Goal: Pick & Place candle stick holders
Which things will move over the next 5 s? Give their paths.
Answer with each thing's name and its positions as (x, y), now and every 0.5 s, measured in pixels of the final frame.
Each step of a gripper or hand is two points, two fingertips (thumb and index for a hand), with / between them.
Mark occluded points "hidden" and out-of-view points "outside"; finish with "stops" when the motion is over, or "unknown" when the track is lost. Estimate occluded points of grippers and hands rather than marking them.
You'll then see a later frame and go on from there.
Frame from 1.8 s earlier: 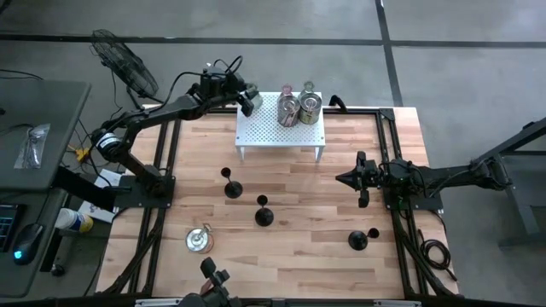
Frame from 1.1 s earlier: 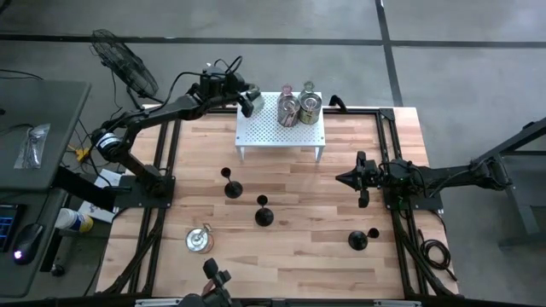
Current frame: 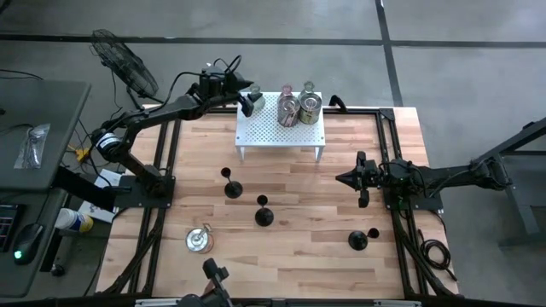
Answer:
robot's left gripper: (254, 83)/(262, 94) (254, 81)/(261, 93) (254, 79)/(262, 91) (255, 71)/(263, 83) (246, 67)/(253, 80) (212, 81)/(221, 94) (197, 125)/(204, 137) (194, 156)/(203, 168) (194, 185)/(202, 197) (206, 199)/(214, 211) (207, 210)/(216, 223)

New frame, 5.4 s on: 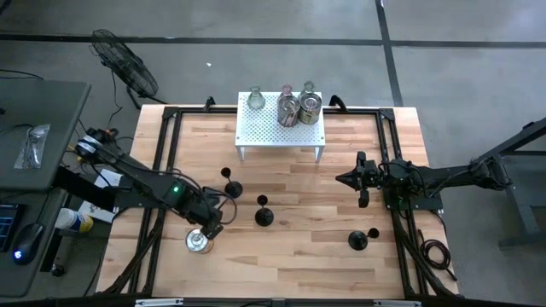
robot's left gripper: (203, 214)/(213, 226) (196, 222)/(206, 234) (196, 222)/(203, 236) (196, 217)/(200, 233) stops

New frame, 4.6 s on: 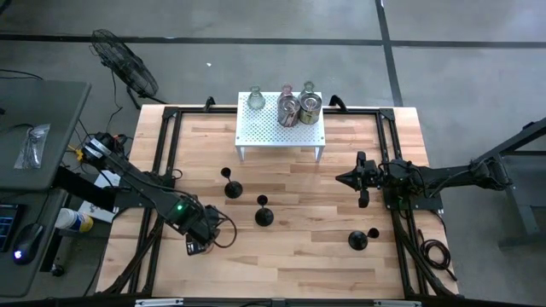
silver and copper can-shaped candle holder: (200, 240) (200, 240) (200, 240) (201, 240) (202, 240) (204, 239) (207, 237) (212, 235) (206, 229) (206, 215) (208, 193)
robot's left gripper: (199, 222)/(200, 230) (202, 223)/(203, 230) (204, 223)/(205, 230) (204, 223)/(205, 230) (204, 225)/(204, 228) (204, 226)/(204, 226) (209, 223)/(209, 223) (211, 222)/(211, 222) (207, 219)/(207, 219) (203, 205)/(203, 205) (200, 181)/(200, 181)

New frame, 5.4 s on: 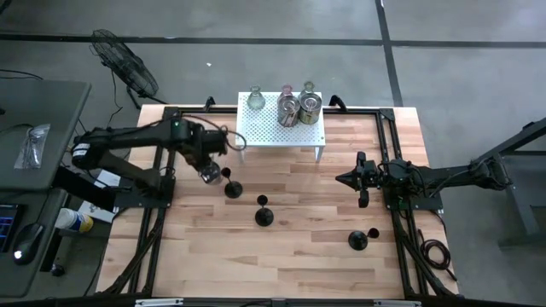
silver and copper can-shaped candle holder: (211, 171) (217, 149) (229, 139) (241, 129) (253, 119) (256, 120) (258, 119) (258, 116) stops
hand on the left: outside outside outside outside outside (221, 304)/(202, 303) (224, 301)/(207, 300) (230, 296)/(216, 294) outside outside outside
hand on the right: outside outside outside outside (223, 304)/(235, 298) (226, 304)/(241, 295) (233, 305)/(247, 294) (242, 305)/(252, 296) outside outside outside
robot's left gripper: (203, 161)/(203, 161) (207, 140)/(207, 140) (218, 118)/(218, 118) (240, 106)/(240, 106) (251, 106)/(251, 106) (256, 105)/(256, 106) (262, 102)/(262, 102) (260, 100)/(260, 100) (266, 95)/(263, 101) (261, 92)/(260, 101) (241, 98)/(242, 103)

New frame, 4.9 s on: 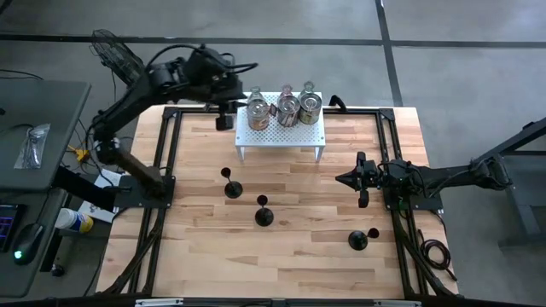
robot's left gripper: (245, 97)/(245, 103) (227, 113)/(228, 116) (217, 126)/(218, 129) (217, 130)/(218, 132) (217, 153)/(217, 162) (218, 167)/(217, 178) (227, 170)/(227, 182) (232, 171)/(232, 181) (232, 176)/(232, 177) (233, 174)/(233, 174) (233, 172)/(233, 173)

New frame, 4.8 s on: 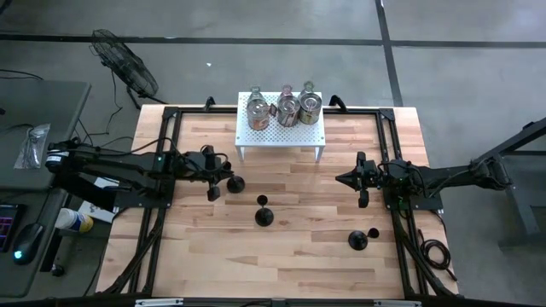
black candlestick holder: (233, 179) (235, 175) (240, 163) (246, 138) (245, 134) (245, 129) (245, 126) stops
robot's left gripper: (233, 173)/(233, 173) (235, 170)/(235, 170) (238, 157)/(238, 158) (248, 132)/(248, 133) (243, 118)/(243, 118) (244, 115)/(244, 115) (247, 112)/(248, 112) (247, 112)/(248, 113) (248, 108)/(252, 113) (245, 106)/(250, 114) (234, 108)/(240, 116)

